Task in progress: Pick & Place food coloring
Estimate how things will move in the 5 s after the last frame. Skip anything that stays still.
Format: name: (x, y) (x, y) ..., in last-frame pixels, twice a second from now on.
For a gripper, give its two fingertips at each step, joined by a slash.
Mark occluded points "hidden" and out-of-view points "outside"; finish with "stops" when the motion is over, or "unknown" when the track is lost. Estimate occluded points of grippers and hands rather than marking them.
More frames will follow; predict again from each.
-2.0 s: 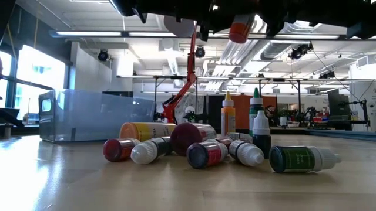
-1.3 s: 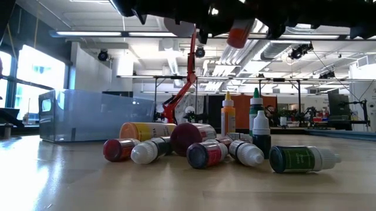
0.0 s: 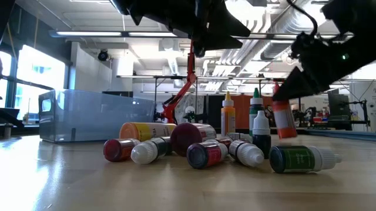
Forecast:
yellow food coloring bottle: (155, 132) (155, 132) (155, 132) (155, 132) (155, 132) (150, 133) (143, 133) (142, 131) (160, 124) (161, 132) (160, 132)
translucent plastic bin: (96, 116) (96, 116) (96, 116) (96, 116) (96, 116) (93, 116) (88, 116) (85, 116) stops
robot's left gripper: (241, 45)/(248, 34) (240, 45)/(248, 35) (239, 49)/(246, 39) (225, 72)/(233, 59) (182, 108)/(191, 94) (169, 135)/(181, 128) (164, 143)/(175, 138) (165, 142)/(171, 139) (192, 113)/(197, 110) (184, 111)/(188, 108) (190, 118)/(194, 115)
robot's right gripper: (271, 99)/(273, 100) (276, 104)/(277, 104) (277, 105)/(278, 105) (269, 93)/(270, 92) (254, 45)/(254, 47) (257, 20)/(253, 28) (259, 22)/(254, 29) (261, 31)/(256, 37) stops

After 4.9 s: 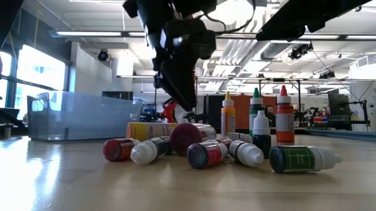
yellow food coloring bottle: (161, 132) (158, 132) (154, 132) (151, 132) (148, 132) (149, 128) (165, 106) (166, 82) (166, 59) (176, 59) (199, 93)
robot's left gripper: (189, 112)/(192, 109) (178, 131)/(183, 130) (177, 131)/(183, 129) (171, 140)/(177, 140) (172, 140)/(176, 140) (173, 137)/(176, 137) (199, 104)/(203, 105) (184, 44)/(187, 44) outside (188, 48)/(193, 45) (208, 79)/(214, 77)

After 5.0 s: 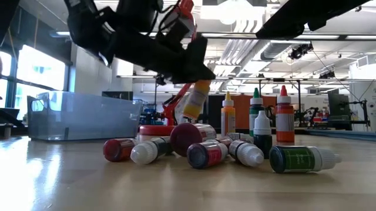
yellow food coloring bottle: (199, 93) (200, 102) (197, 110) (199, 109) (220, 83) (240, 63) (251, 67) (263, 72) (280, 81) (307, 95) (309, 110)
robot's left gripper: (208, 79)/(214, 77) (206, 88)/(212, 86) (203, 99)/(209, 98) (202, 103)/(210, 102) (217, 62)/(224, 57) (240, 38)/(247, 30) (247, 28)/(254, 19) (248, 41)/(255, 33) (247, 56)/(255, 51) (239, 17)/(246, 9) (224, 19)/(230, 13)
robot's right gripper: (264, 26)/(256, 33) (265, 28)/(257, 34) (265, 27)/(257, 34) (261, 32)/(255, 40) (239, 46)/(238, 53) (234, 50)/(232, 59) (234, 50)/(232, 56) (243, 64)/(240, 69) (271, 87)/(270, 89) (295, 96)/(297, 96) (294, 111)/(296, 113)

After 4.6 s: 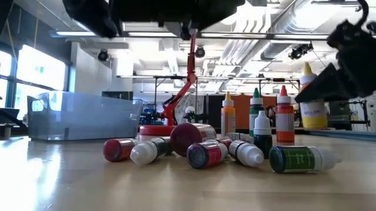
yellow food coloring bottle: (312, 98) (308, 113) (300, 115) (305, 115) stops
large dark red food coloring bottle: (195, 138) (195, 138) (195, 138) (195, 138) (195, 138) (195, 138) (195, 138) (195, 138) (195, 138) (196, 135) (199, 130)
robot's left gripper: (236, 9)/(243, 0) (223, 21)/(229, 15) (223, 21)/(229, 15) (223, 20)/(230, 14) (213, 21)/(219, 13) (179, 75)/(185, 66) (162, 82)/(167, 72) (116, 78)/(118, 69) (118, 74)/(119, 66) stops
robot's right gripper: (294, 99)/(296, 99) (292, 113)/(294, 114) (287, 119)/(288, 121) (290, 124)/(290, 126) (285, 104)/(283, 107) (278, 34)/(273, 42) (277, 36)/(249, 38) (225, 112)/(198, 106) (216, 131)/(192, 123) (221, 147)/(196, 141) (217, 147)/(198, 142)

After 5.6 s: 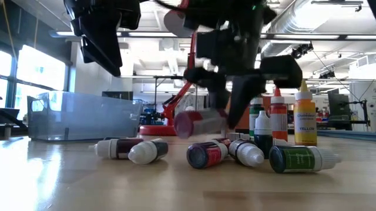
large dark red food coloring bottle: (203, 123) (281, 110) (366, 109) (375, 122) hidden hidden hidden hidden hidden hidden hidden
robot's left gripper: (119, 74)/(121, 66) (126, 74)/(128, 67) (135, 68)/(138, 60) (138, 66)/(141, 58) (140, 64)/(143, 56) (142, 65)/(145, 57) (143, 65)/(145, 59) (144, 65)/(146, 58) (147, 64)/(150, 57) (152, 60)/(155, 53) (152, 60)/(156, 53)
robot's right gripper: (229, 127)/(216, 125) (295, 107)/(279, 102) outside/(369, 94) outside outside outside outside outside (303, 25)/(298, 30) (262, 60)/(263, 61) (292, 86)/(293, 88)

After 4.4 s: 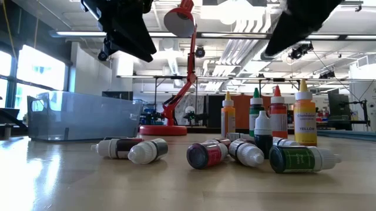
yellow food coloring bottle: (305, 115) (305, 115) (304, 115) (302, 114) (237, 76) (147, 50) (132, 106) (139, 108) (145, 110) (152, 112) (152, 112)
translucent plastic bin: (85, 116) (85, 116) (85, 116) (85, 116) (85, 116) (85, 116) (85, 116) (93, 116) (101, 117) (109, 117) (109, 117)
robot's left gripper: (152, 60)/(155, 52) (152, 60)/(156, 53) (152, 60)/(156, 53) (152, 60)/(156, 53) (151, 34)/(153, 26) (115, 21)/(117, 15) (91, 45)/(93, 42) stops
robot's right gripper: (265, 54)/(267, 55) (289, 80)/(290, 81) (302, 105)/(300, 105) (296, 101)/(295, 102) (236, 56)/(236, 61) (148, 33)/(151, 36) (127, 86)/(130, 86) (148, 104)/(149, 104) (149, 106)/(151, 106) (149, 84)/(151, 83) (215, 50)/(213, 53)

